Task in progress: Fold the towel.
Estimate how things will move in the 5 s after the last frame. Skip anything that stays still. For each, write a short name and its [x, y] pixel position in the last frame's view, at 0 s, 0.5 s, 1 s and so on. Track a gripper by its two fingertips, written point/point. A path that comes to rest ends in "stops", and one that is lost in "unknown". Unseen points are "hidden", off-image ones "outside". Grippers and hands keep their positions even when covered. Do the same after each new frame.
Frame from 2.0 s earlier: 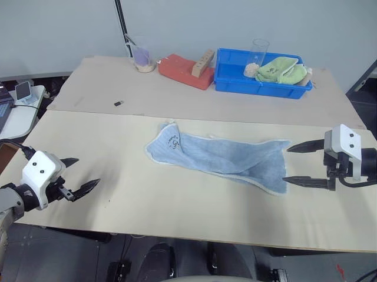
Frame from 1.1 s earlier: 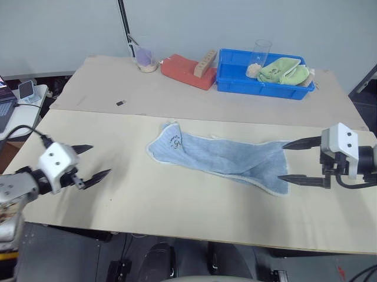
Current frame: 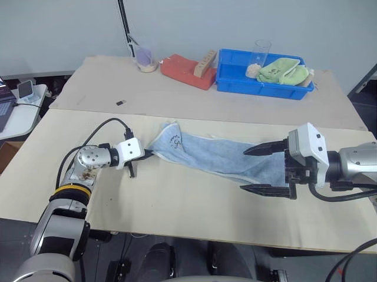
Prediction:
light blue towel: [220, 157] [217, 157] [214, 156] [212, 153] [214, 118] [206, 110] [203, 171] [201, 164] [203, 163] [203, 163] [206, 163]
left gripper: [153, 152]/[154, 154] [144, 162]/[145, 164] [137, 161]/[138, 163] [131, 157]/[131, 159] [124, 105]/[124, 107] [116, 107]/[116, 110] [121, 193]/[121, 196] [130, 155]/[130, 157] [132, 131]/[141, 146] [167, 141]/[171, 169] [190, 151]/[190, 187]
right gripper: [243, 153]/[240, 187] [277, 170]/[270, 197] [285, 164]/[280, 181] [291, 152]/[289, 159] [297, 100]/[297, 102] [300, 109]/[299, 112] [288, 192]/[287, 194] [275, 156]/[274, 157] [277, 151]/[276, 153] [287, 154]/[272, 161] [291, 159]/[274, 163]

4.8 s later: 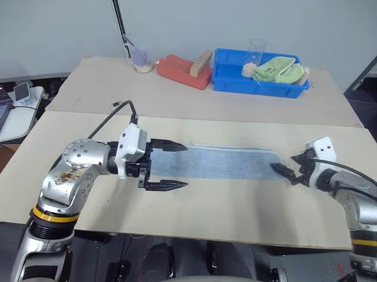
light blue towel: [203, 163] [211, 163] [221, 161] [222, 160] [218, 162] [217, 162] [218, 162] [223, 162] [238, 161] [242, 161] [244, 162]
left gripper: [188, 149]/[188, 184] [194, 154]/[192, 191] [199, 155]/[195, 193] [201, 152]/[198, 189] [189, 144]/[194, 178] [151, 169]/[170, 176] [157, 175]/[166, 169] [176, 165]/[176, 158] [216, 148]/[219, 149] [244, 142]/[254, 154] [254, 133]/[266, 150]
right gripper: [291, 157]/[270, 164] [290, 161]/[281, 163] [288, 154]/[287, 153] [260, 148]/[258, 147] [244, 145]/[230, 153] [229, 146]/[222, 168] [226, 144]/[223, 170] [240, 141]/[237, 168] [281, 145]/[271, 171] [293, 146]/[278, 173] [294, 140]/[276, 164]

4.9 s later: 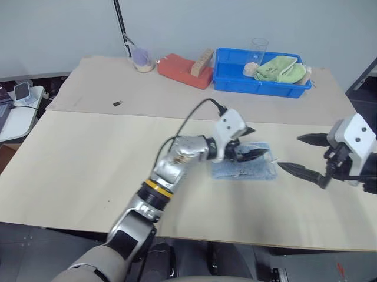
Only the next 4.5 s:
light blue towel: [244, 162] [244, 162] [244, 162] [244, 162] [244, 162] [244, 162] [244, 162] [245, 160] [252, 151] [275, 140]
left gripper: [256, 130]/[269, 150] [246, 141]/[254, 153] [236, 153]/[240, 156] [227, 156]/[229, 155] [228, 154]/[229, 153] [220, 149]/[222, 159] [203, 143]/[204, 176] [196, 150]/[194, 188] [198, 143]/[198, 181] [193, 126]/[198, 160]
right gripper: [296, 138]/[277, 163] [284, 146]/[273, 169] [272, 154]/[269, 175] [273, 157]/[272, 178] [275, 155]/[274, 176] [280, 150]/[272, 167] [283, 144]/[263, 153] [270, 154]/[256, 158] [269, 150]/[267, 147] [295, 147]/[290, 140]

